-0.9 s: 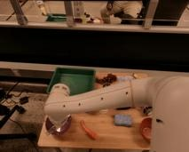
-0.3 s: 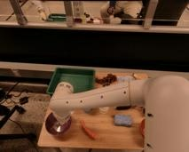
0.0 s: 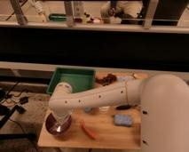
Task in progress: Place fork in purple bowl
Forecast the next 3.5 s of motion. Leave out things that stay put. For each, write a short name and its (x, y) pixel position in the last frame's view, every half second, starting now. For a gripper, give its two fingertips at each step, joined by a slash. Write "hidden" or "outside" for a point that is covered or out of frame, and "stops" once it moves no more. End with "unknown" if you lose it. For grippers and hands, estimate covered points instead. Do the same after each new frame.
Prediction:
robot gripper: (60, 122)/(62, 124) (58, 122)/(60, 124) (57, 122)/(59, 124) (56, 121)/(61, 125) (53, 118)/(64, 128) (52, 117)/(66, 130) stops

